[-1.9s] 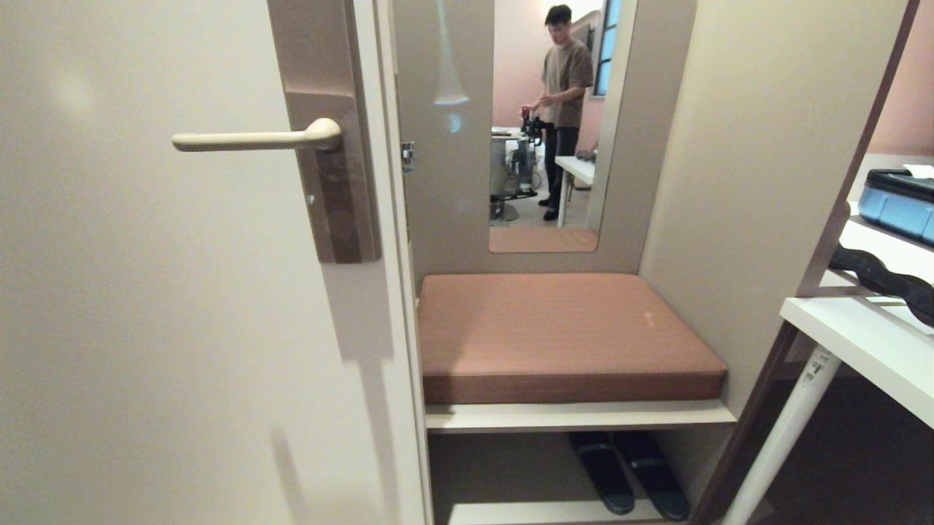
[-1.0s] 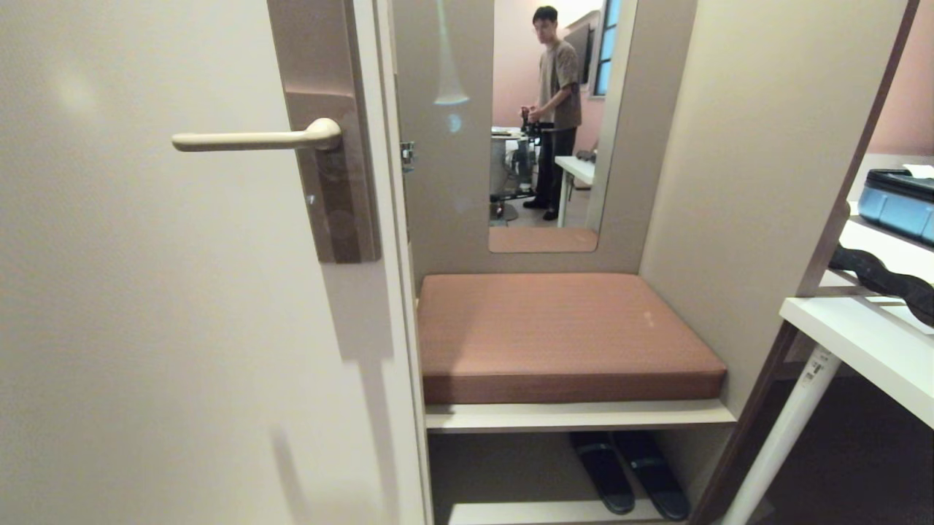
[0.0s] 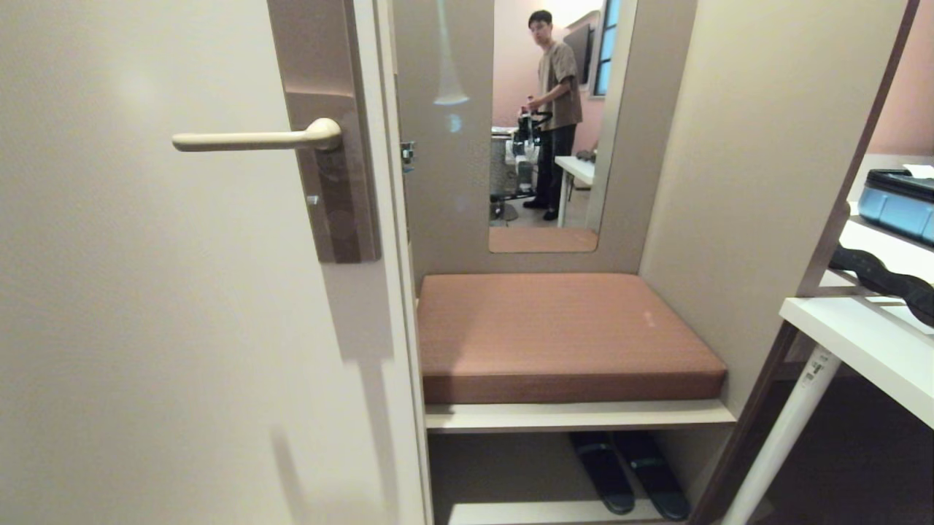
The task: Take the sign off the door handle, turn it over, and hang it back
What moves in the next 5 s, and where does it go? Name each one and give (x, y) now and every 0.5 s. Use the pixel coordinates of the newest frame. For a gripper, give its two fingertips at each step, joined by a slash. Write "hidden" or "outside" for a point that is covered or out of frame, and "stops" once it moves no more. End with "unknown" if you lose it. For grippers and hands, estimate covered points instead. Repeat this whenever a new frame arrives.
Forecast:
gray do-not-disturb sign: hidden hidden hidden hidden (911, 207) (891, 168) (847, 148) (795, 127) (767, 127) (750, 135) (741, 135)
robot's left gripper: outside outside (96, 367)/(97, 368) (306, 283)/(307, 284) (365, 305)/(366, 306) (407, 275)/(408, 275) (491, 236)/(492, 236) (560, 257)/(562, 257) (564, 267)/(578, 271) (552, 224)/(622, 237) (557, 251)/(648, 281)
robot's right gripper: outside outside outside outside (918, 189)/(919, 188) (857, 181)/(856, 179) (781, 204)/(779, 202) (721, 167)/(719, 166) (690, 182)/(689, 181) (674, 191)/(673, 190) (662, 189)/(661, 188)

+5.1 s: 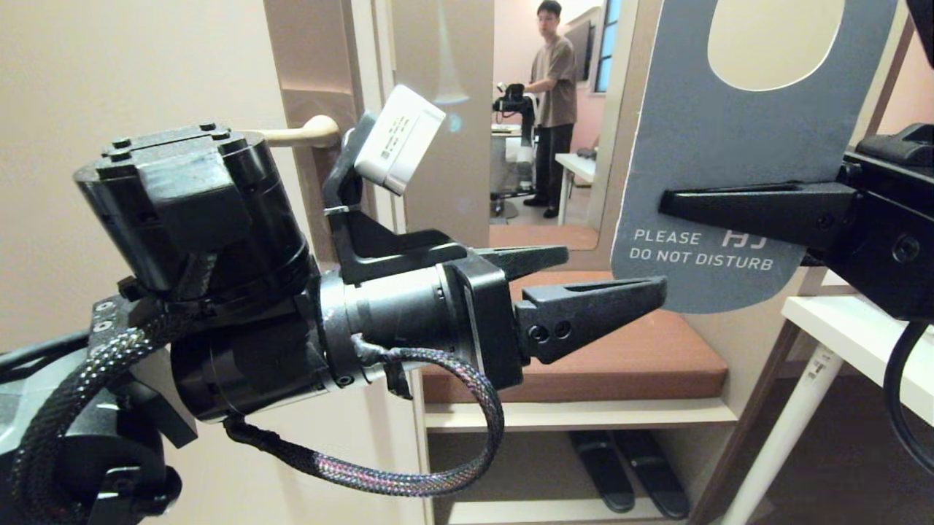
gray do-not-disturb sign: (740, 134) (722, 136) (690, 139) (673, 145) (663, 149) (653, 154) (648, 158) (648, 157) (648, 155) (648, 155) (638, 153)
robot's left gripper: (558, 253)/(652, 284) (566, 250)/(673, 285) (580, 258)/(701, 302) (592, 257)/(725, 308) (604, 260)/(745, 316) (612, 267)/(758, 329) (625, 270)/(730, 313) (663, 284)/(674, 288) stops
robot's right gripper: (660, 188)/(659, 186) (637, 187)/(635, 185) (605, 190)/(603, 187) (587, 205)/(586, 203) (580, 207)/(579, 205) (564, 223)/(562, 220) (561, 225)/(559, 223) (559, 223)/(558, 220) (557, 222)/(556, 219) (558, 223)/(556, 220) (569, 253)/(546, 201)

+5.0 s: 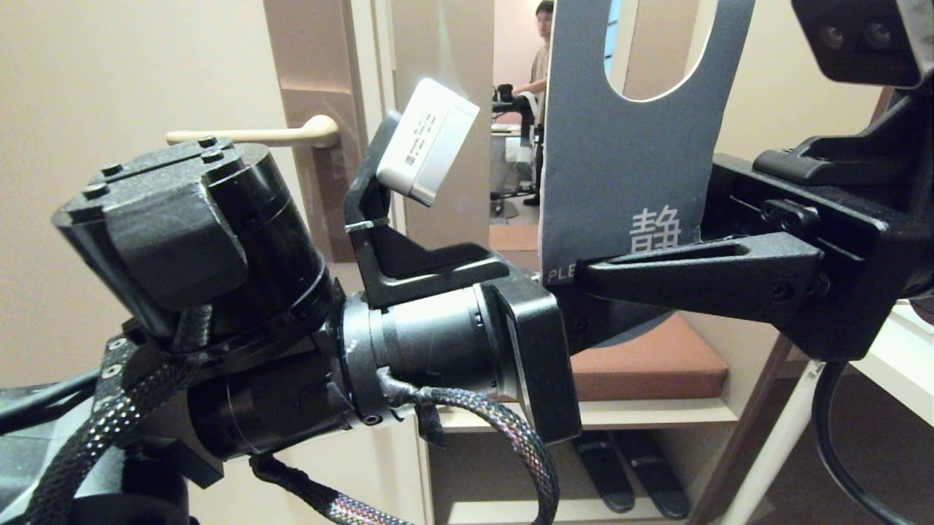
gray do-not-disturb sign: (638, 153) (578, 168) (510, 161) (473, 155) (448, 150) (417, 141) (409, 139) (400, 137) (393, 134) (381, 129) (367, 123)
robot's left gripper: (663, 279)/(674, 282) (616, 304)/(625, 309) (552, 288)/(558, 291) (543, 283)/(549, 286) (525, 279)/(531, 282) (489, 257)/(494, 258) (471, 245)/(476, 247) (468, 247)/(473, 248) (464, 244)/(468, 245) (458, 238)/(462, 239) (443, 235)/(447, 236)
robot's right gripper: (569, 253)/(546, 201) (609, 270)/(571, 198) (690, 288)/(626, 201) (744, 314)/(675, 233) (700, 262)/(700, 261) (796, 303)/(797, 302) (837, 416)/(839, 416) (889, 468)/(890, 467) outside outside outside

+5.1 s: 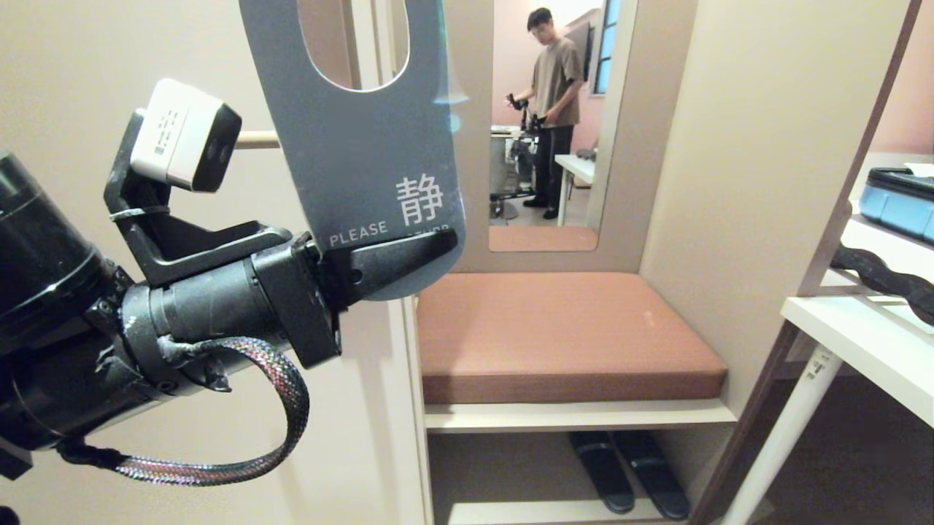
gray do-not-disturb sign: (363, 121) (366, 118) (364, 115) (352, 119) (311, 128) (227, 144) (174, 163) (146, 183) (138, 195) stops
robot's left gripper: (443, 233)/(447, 234) (444, 229)/(448, 230) (442, 226)/(447, 227) (426, 220)/(430, 220) (388, 220)/(391, 221) (300, 226)/(303, 226) (247, 239)/(251, 239) (205, 245)/(210, 245) (188, 254)/(193, 253) (195, 261)/(200, 260) (177, 239)/(182, 238)

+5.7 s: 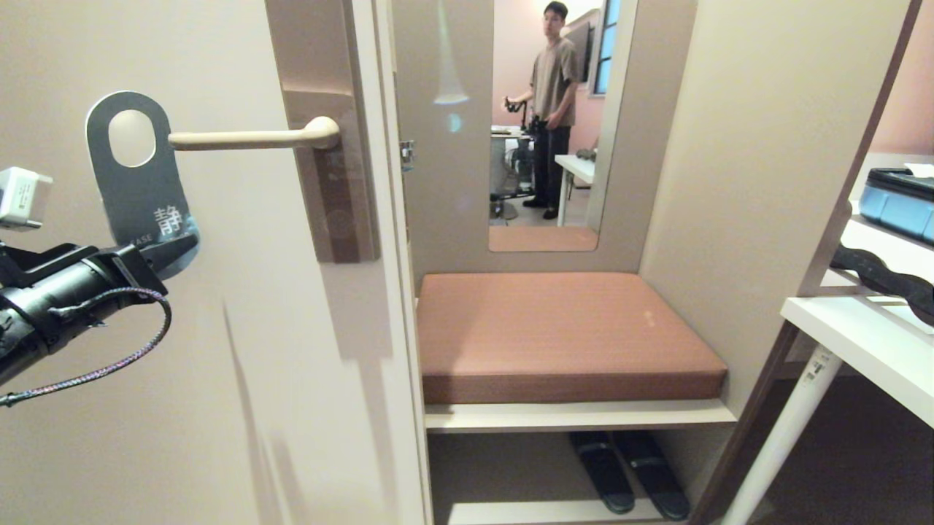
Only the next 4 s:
gray do-not-disturb sign: (143, 188) (173, 190) (197, 190) (227, 190) (250, 193) (262, 198) (274, 203) stops
robot's left gripper: (187, 240)/(192, 240) (213, 244)/(217, 243) (242, 241)/(246, 241) (262, 243)/(267, 243) (287, 246)/(291, 247) (307, 248)/(308, 249) (299, 246)/(322, 253) (286, 262)/(330, 277) (256, 274)/(310, 295)

